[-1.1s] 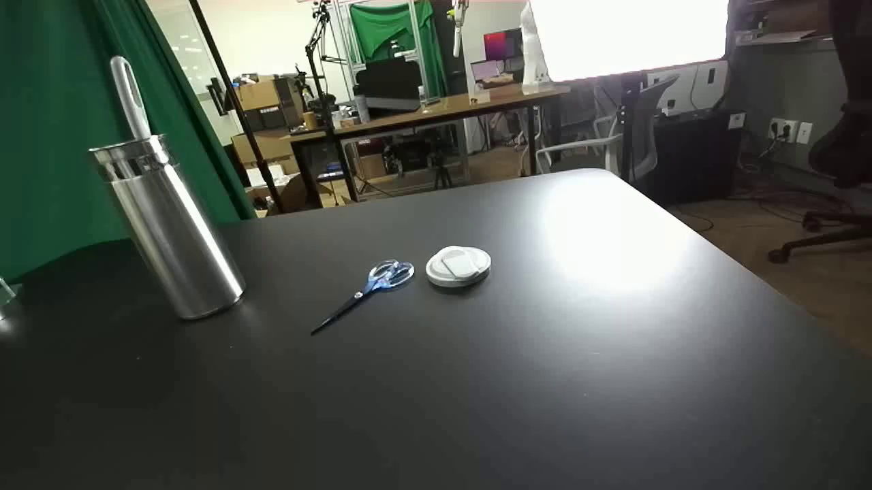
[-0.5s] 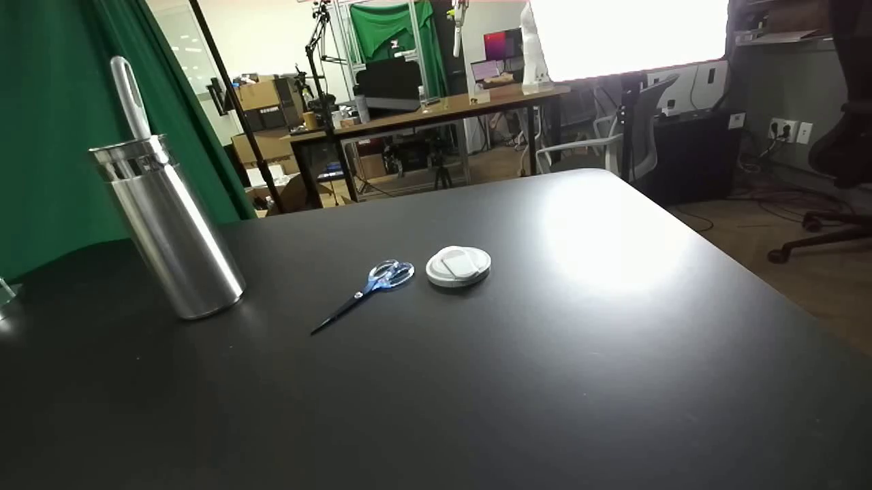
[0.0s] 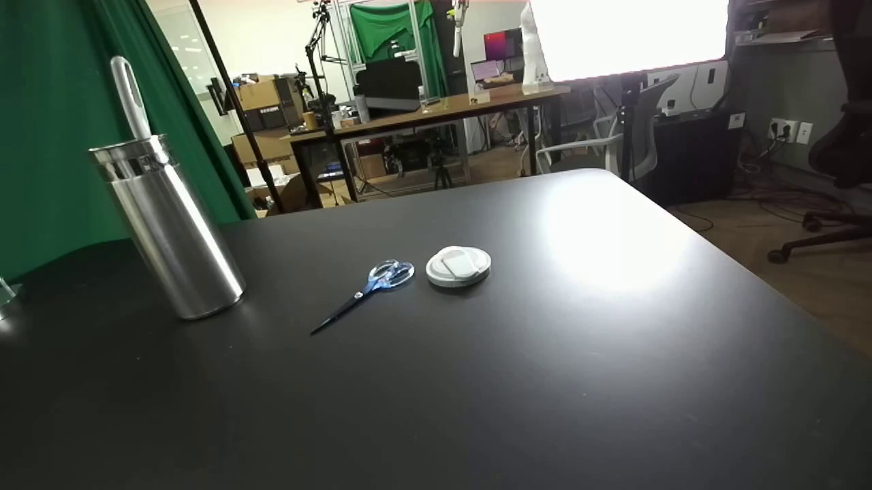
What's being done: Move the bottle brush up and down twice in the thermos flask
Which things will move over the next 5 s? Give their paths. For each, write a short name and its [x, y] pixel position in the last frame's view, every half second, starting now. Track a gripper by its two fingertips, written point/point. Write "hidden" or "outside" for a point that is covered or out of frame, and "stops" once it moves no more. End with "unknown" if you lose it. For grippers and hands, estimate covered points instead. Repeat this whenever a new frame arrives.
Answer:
white bottle brush: [161, 184] [161, 184] [161, 184] [161, 184] [157, 180] [142, 167] [134, 142] [98, 67] [86, 51] [124, 140] [142, 168]
robot gripper: outside outside [69, 31]/[145, 26] [100, 66]/[152, 62] [110, 76]/[133, 74] [88, 67]/[105, 63] [60, 25]/[76, 21] outside outside [49, 22]/[67, 17] [79, 76]/[96, 70]

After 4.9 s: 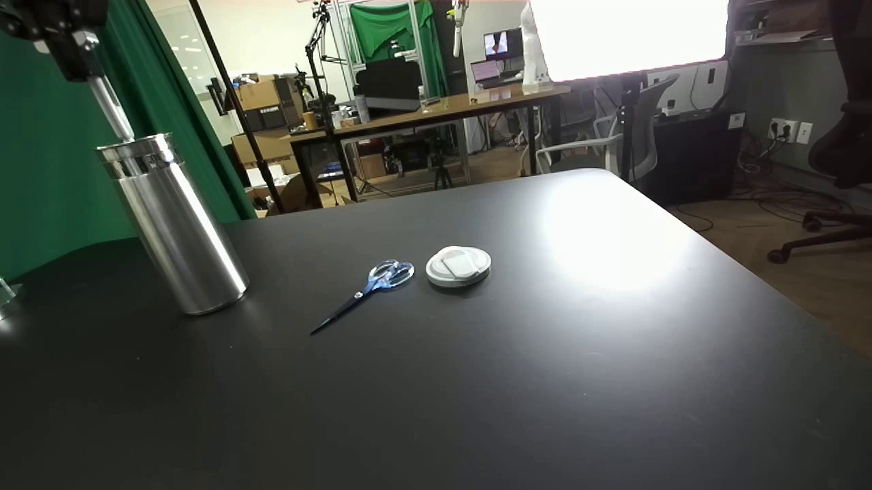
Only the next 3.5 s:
white bottle brush: [143, 170] [135, 154] [104, 91] [77, 36] [90, 62] [111, 107] [126, 143] [130, 164]
robot gripper: [82, 80]/[98, 73] [64, 50]/[83, 46] outside outside outside outside [32, 27]/[53, 23] [40, 52]/[58, 49]

